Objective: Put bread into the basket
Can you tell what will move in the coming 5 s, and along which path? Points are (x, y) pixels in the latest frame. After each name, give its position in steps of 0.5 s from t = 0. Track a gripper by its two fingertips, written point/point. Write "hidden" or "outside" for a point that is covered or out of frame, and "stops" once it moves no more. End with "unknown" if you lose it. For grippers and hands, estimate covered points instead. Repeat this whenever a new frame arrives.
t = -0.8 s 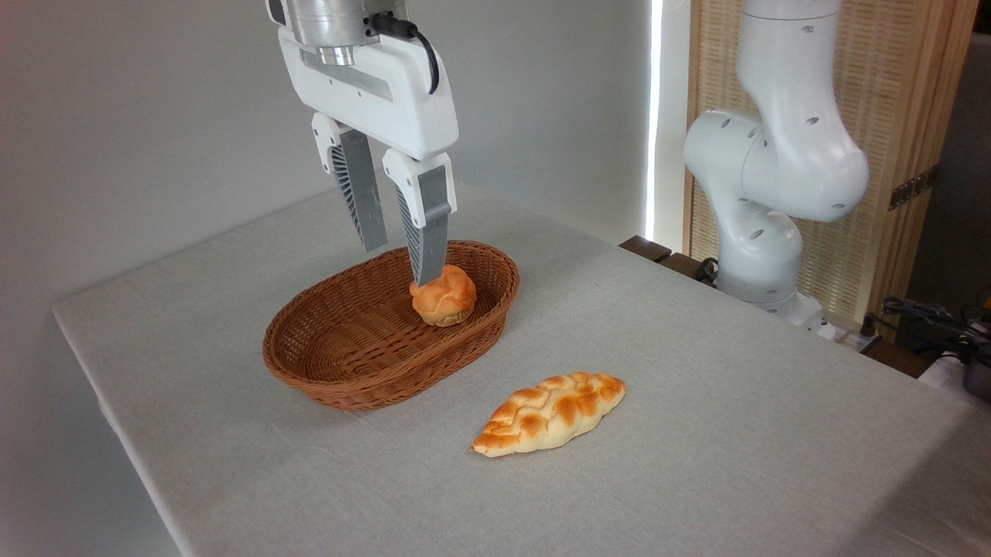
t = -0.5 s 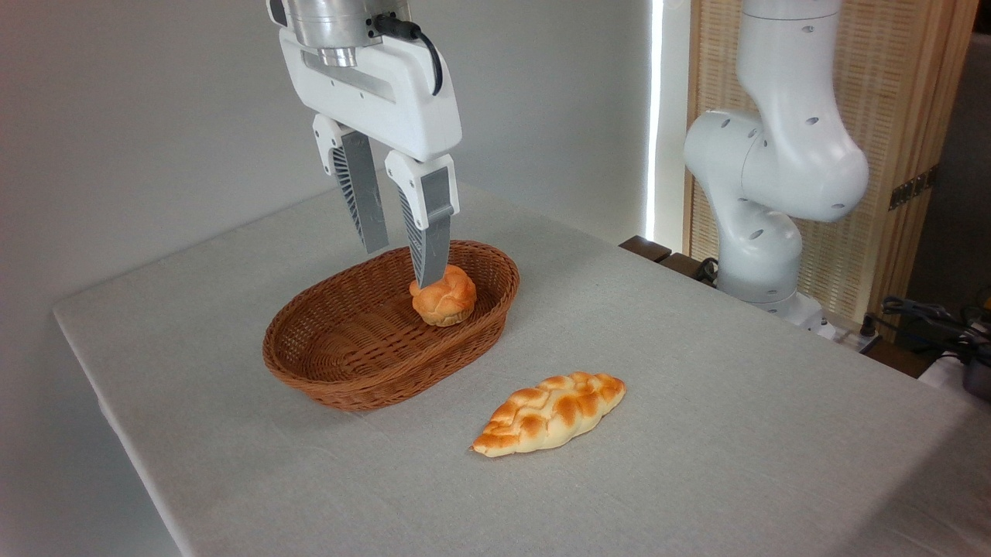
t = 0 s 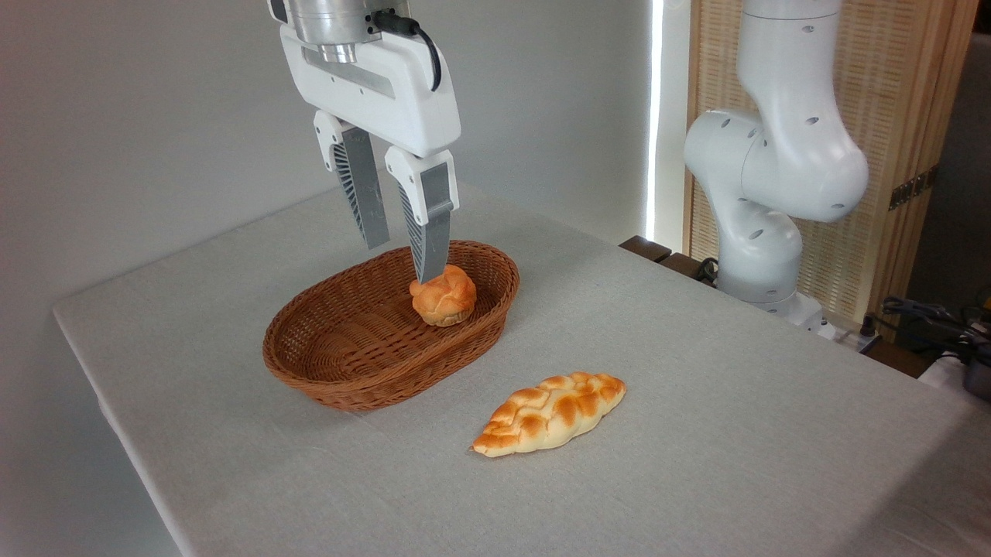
braided bread loaf: (548, 415) (548, 415) (548, 415) (548, 415) (548, 415) (548, 415) (548, 416) (548, 416) (548, 415) (512, 374) (423, 291)
robot gripper: (379, 244)/(430, 280) (382, 249)/(434, 283) (445, 277)/(495, 310) (497, 329)/(545, 360) (522, 365)/(568, 397) (529, 379)/(574, 411) (536, 386)/(580, 419) (539, 391)/(583, 425) (541, 392)/(578, 424) (508, 352)/(538, 378) (420, 270)/(451, 292)

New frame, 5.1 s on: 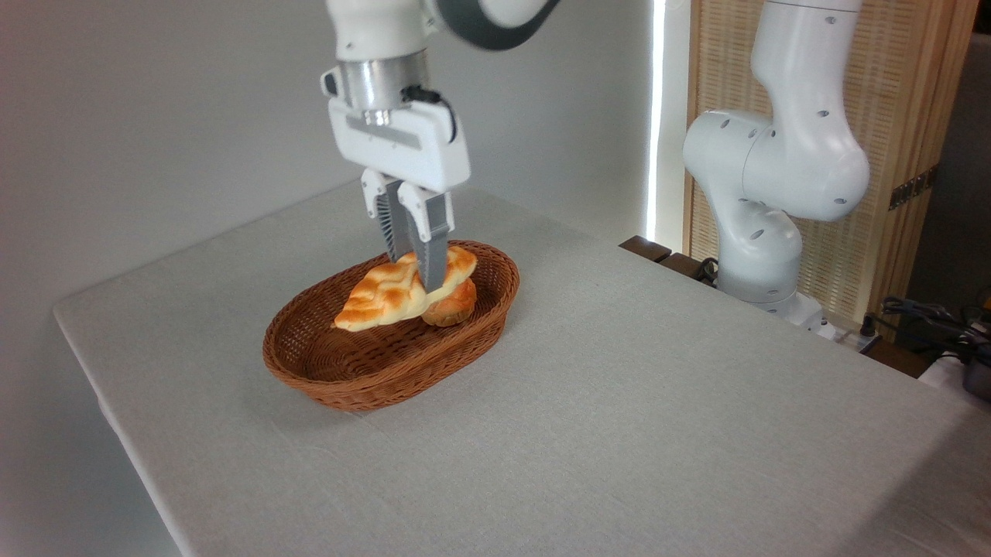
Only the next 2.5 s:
braided bread loaf: (406, 289) (372, 325) (381, 352) stops
robot gripper: (403, 268)/(432, 289) (369, 305)/(396, 328) (366, 311)/(402, 333) (373, 288)/(414, 308) (398, 254)/(449, 279) (394, 248)/(448, 276)

